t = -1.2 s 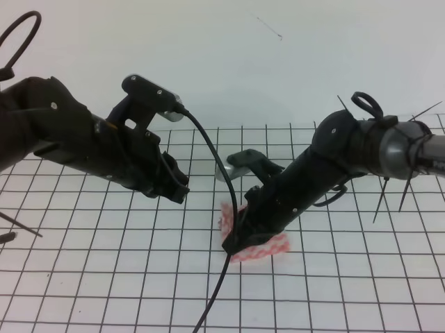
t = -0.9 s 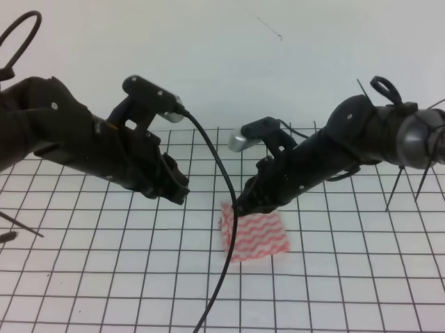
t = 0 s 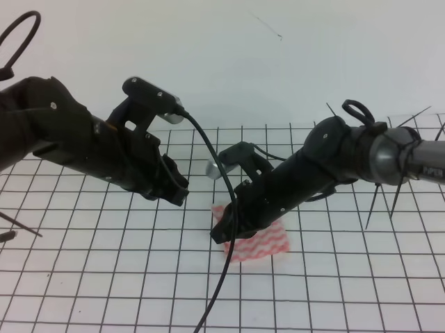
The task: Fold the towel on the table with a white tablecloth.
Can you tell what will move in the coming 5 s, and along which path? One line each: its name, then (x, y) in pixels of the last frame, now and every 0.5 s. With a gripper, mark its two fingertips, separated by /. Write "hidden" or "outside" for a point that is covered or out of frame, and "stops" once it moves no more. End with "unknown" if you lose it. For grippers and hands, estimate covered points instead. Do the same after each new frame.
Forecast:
pink and white zigzag towel: (252, 232) (252, 232) (252, 232) (251, 232) (246, 239) (247, 240) stops
robot's left gripper: (188, 182)/(197, 188) (226, 192)/(235, 198) (236, 225)/(244, 231) (233, 210)/(241, 216) (233, 210)/(241, 216) (233, 213)/(240, 218) (232, 217)/(238, 222) (232, 216)/(237, 220) (237, 212)/(242, 216) (245, 223)/(248, 225) (215, 134)/(216, 135)
robot's right gripper: (221, 227)/(221, 227) (265, 198)/(266, 198) (280, 217)/(281, 217) (279, 236)/(279, 235) (283, 240)/(284, 240) (271, 238)/(272, 238) (271, 234)/(272, 234) (259, 252)/(260, 252) (260, 220)/(261, 219) (266, 214)/(267, 214) (299, 104)/(299, 103)

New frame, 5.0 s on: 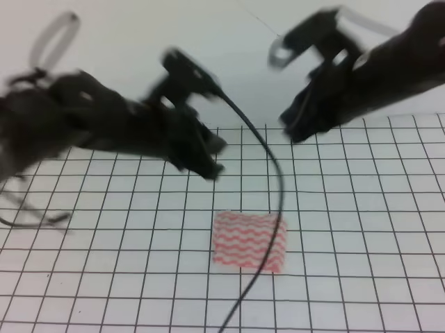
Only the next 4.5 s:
robot's left gripper: (215, 134)/(216, 135) (107, 91)/(107, 91) (101, 235)/(101, 235) (70, 318)/(70, 318) (47, 317)/(47, 317) outside outside stops
robot's right gripper: (299, 104)/(299, 103) outside outside outside outside outside outside outside outside outside

